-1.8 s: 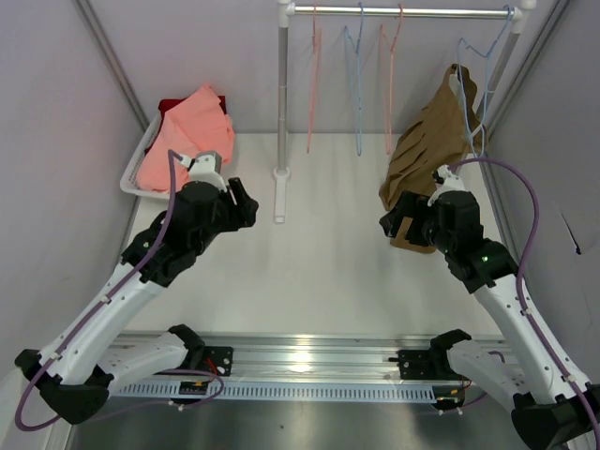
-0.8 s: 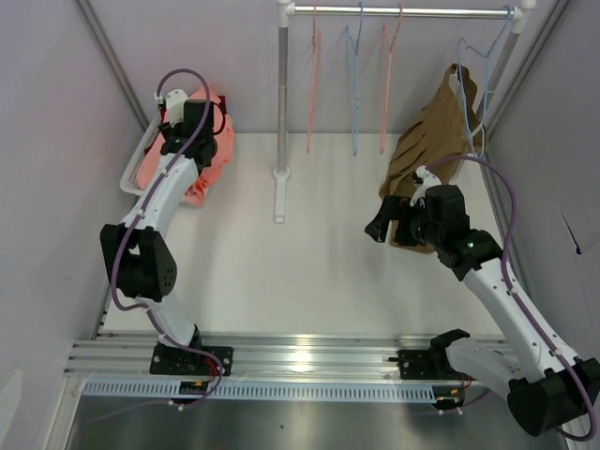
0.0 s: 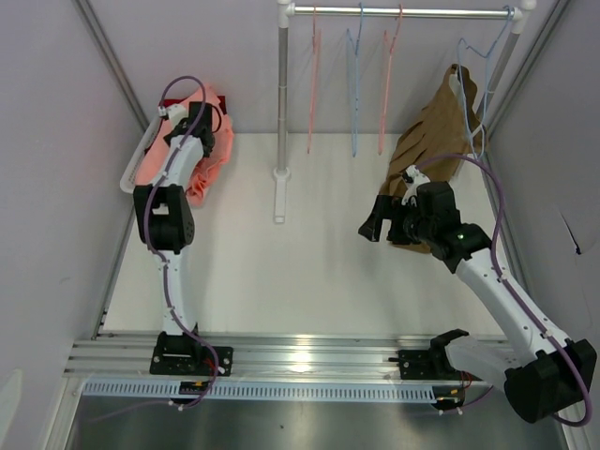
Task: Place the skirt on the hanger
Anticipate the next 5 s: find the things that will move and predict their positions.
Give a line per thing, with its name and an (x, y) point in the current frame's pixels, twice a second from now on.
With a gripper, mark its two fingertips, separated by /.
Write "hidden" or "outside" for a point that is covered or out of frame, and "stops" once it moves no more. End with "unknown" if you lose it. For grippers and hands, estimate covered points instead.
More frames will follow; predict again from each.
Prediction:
salmon pink skirt: (190, 147) (190, 146) (219, 155) (256, 213) (272, 234) (276, 238) (278, 240) (308, 259) (329, 272) stops
robot's left gripper: (183, 165)/(196, 157) (189, 169)/(189, 169) (207, 139)/(207, 139) (243, 158)/(243, 158) (276, 189)/(276, 189) (285, 198)/(285, 198) (284, 209)/(284, 209) (304, 201)/(304, 201) (304, 250)/(319, 251) (279, 271)/(301, 273) (263, 300)/(284, 296)
robot's right gripper: (360, 230)/(388, 232) (359, 231)/(387, 233) (361, 228)/(389, 229) (336, 233)/(363, 227) (312, 248)/(339, 243) (301, 245)/(328, 245) (320, 243)/(320, 243) (338, 218)/(338, 218) (340, 252)/(340, 252) (343, 251)/(343, 251) (350, 248)/(350, 248)

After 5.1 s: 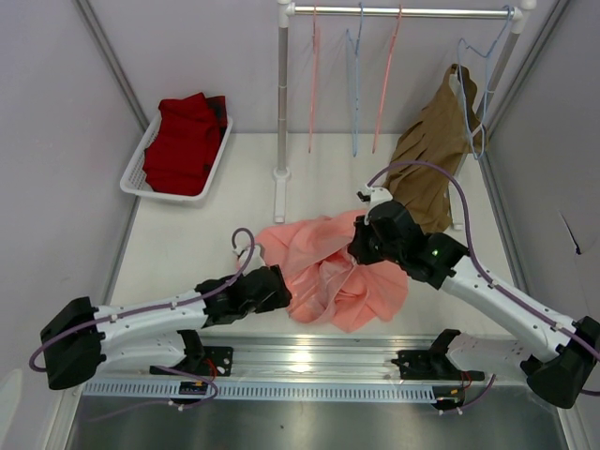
salmon pink skirt: (333, 269) (330, 269) (338, 264) (304, 235) (327, 270) (330, 275) stops
robot's left gripper: (269, 299)/(290, 295) (283, 293)/(291, 291) (299, 236)/(299, 236) (282, 162)/(282, 162) (299, 247)/(299, 247) (305, 281)/(305, 281) (300, 267)/(306, 266) (290, 268)/(303, 268) (276, 254)/(293, 255) (269, 241)/(287, 242) (267, 237)/(284, 238)
robot's right gripper: (351, 248)/(351, 248) (355, 247)/(355, 247) (372, 224)/(372, 224) (386, 165)/(386, 165) (385, 235)/(385, 235) (372, 278)/(372, 278) (375, 267)/(392, 274) (376, 260)/(395, 266) (379, 233)/(399, 238) (389, 111)/(412, 115) (378, 67)/(398, 69)

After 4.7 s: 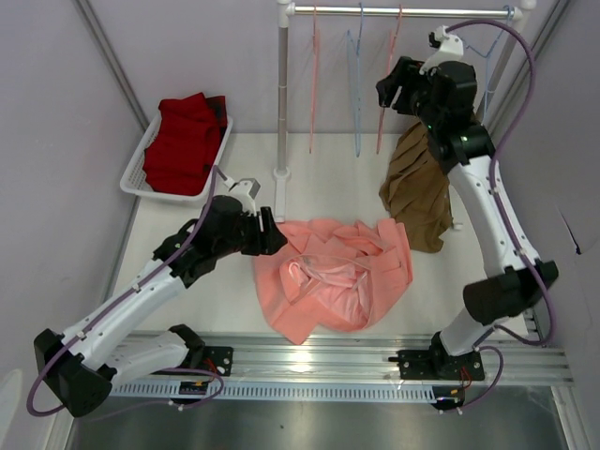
pink wire hanger: (386, 80) (388, 80) (391, 81) (394, 81) (397, 78) (413, 98) (424, 164) (396, 270) (384, 298) (378, 299) (374, 299)
robot's left gripper: (268, 239)/(286, 240) (265, 237)/(283, 239) (265, 237)/(283, 239) (264, 237)/(281, 239) (263, 238)/(280, 239) (263, 238)/(280, 239) (266, 239)/(281, 240) (274, 270)/(285, 271) (285, 274)/(288, 274) (287, 268)/(293, 270) (286, 266)/(294, 267)
robot's right gripper: (380, 84)/(404, 88) (383, 65)/(399, 67) (387, 74)/(398, 75) (390, 75)/(398, 75) (395, 69)/(395, 69) (414, 57)/(414, 57) (424, 145)/(424, 145) (397, 257)/(397, 257) (386, 286)/(386, 286) (382, 293)/(382, 293) (378, 290)/(378, 290)

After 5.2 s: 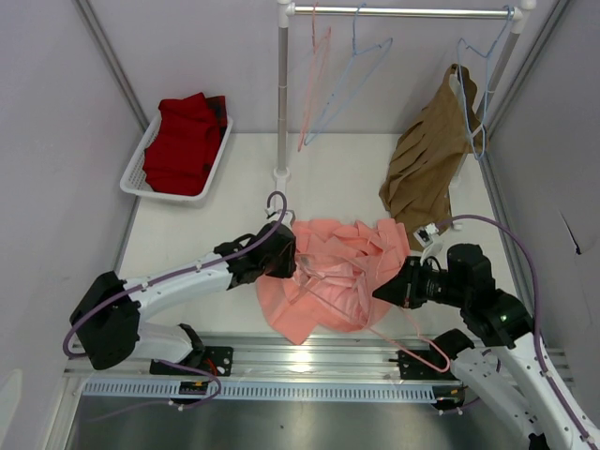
pink wire hanger: (372, 299) (368, 297) (365, 296) (356, 293) (358, 293) (358, 296) (353, 297) (348, 297) (344, 297) (342, 298) (339, 299)
robot's left gripper: (287, 266)/(294, 267) (292, 264)/(295, 264) (294, 264)/(294, 264) (296, 268)/(296, 268) (292, 268)/(292, 268) (290, 268)/(290, 268) (293, 271)/(293, 271) (296, 274)/(296, 274) stops
robot's right gripper: (374, 292)/(374, 292) (373, 287)/(373, 287) (368, 290)/(368, 290) (360, 286)/(360, 286) (362, 288)/(362, 288) (362, 293)/(362, 293) (356, 294)/(356, 294) (350, 294)/(350, 294) (344, 295)/(344, 295) stops

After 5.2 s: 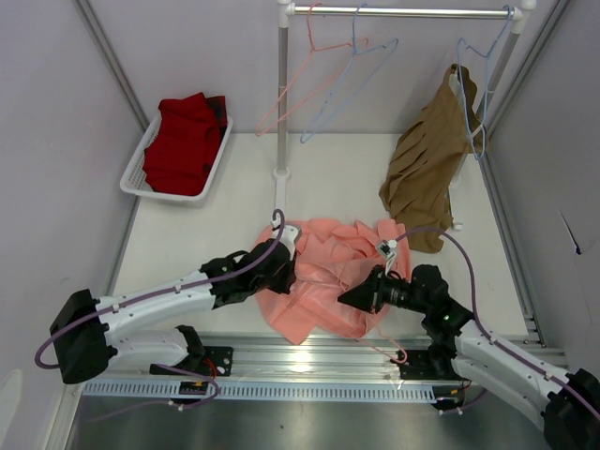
pink wire hanger: (338, 299) (336, 300) (333, 298) (332, 297) (330, 297) (330, 295) (326, 294) stops
robot's left gripper: (292, 277)/(294, 278) (296, 270)/(307, 276) (313, 267)/(328, 275) (320, 269)/(334, 276) (326, 272)/(334, 276) (327, 273)/(327, 273) (322, 273)/(322, 273) (322, 276)/(322, 276) stops
robot's right gripper: (338, 297)/(338, 297) (334, 298)/(334, 298) (330, 294)/(330, 294) (329, 295)/(329, 295) (325, 294)/(325, 294) (324, 294)/(332, 288) (343, 286)/(351, 284) (336, 284)/(339, 283) (331, 297)/(334, 296) (343, 294)/(353, 292) (339, 291)/(353, 289)

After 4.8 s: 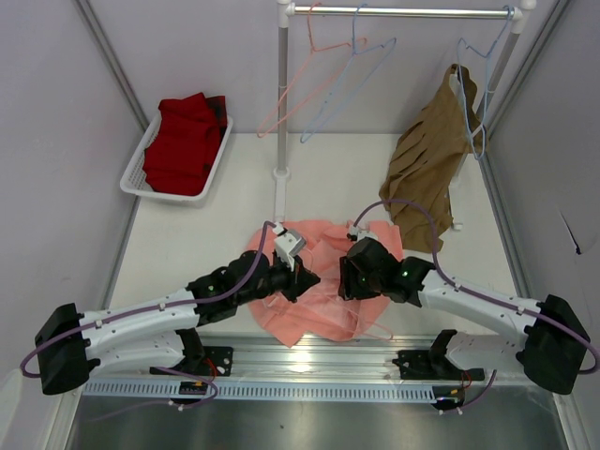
salmon pink skirt: (321, 279) (319, 277) (317, 277) (317, 277) (317, 277) (311, 276) (307, 273) stops
pink wire hanger: (323, 294) (322, 291) (321, 291) (320, 293) (319, 294) (310, 289) (305, 287) stops
robot's left gripper: (319, 278)/(319, 278) (316, 274)/(316, 274) (316, 275)/(316, 275) (316, 276)/(316, 276) (314, 277)/(314, 277) (301, 265)/(301, 265) (291, 260)/(291, 260) (282, 249)/(282, 249) stops
robot's right gripper: (340, 292)/(354, 290) (343, 288)/(352, 287) (335, 292)/(341, 291) (334, 297)/(340, 297) (337, 297)/(337, 297) (354, 293)/(354, 293) (364, 291)/(364, 291) (365, 292)/(365, 292) (368, 288)/(368, 288) (367, 281)/(367, 281) (371, 278)/(371, 278)

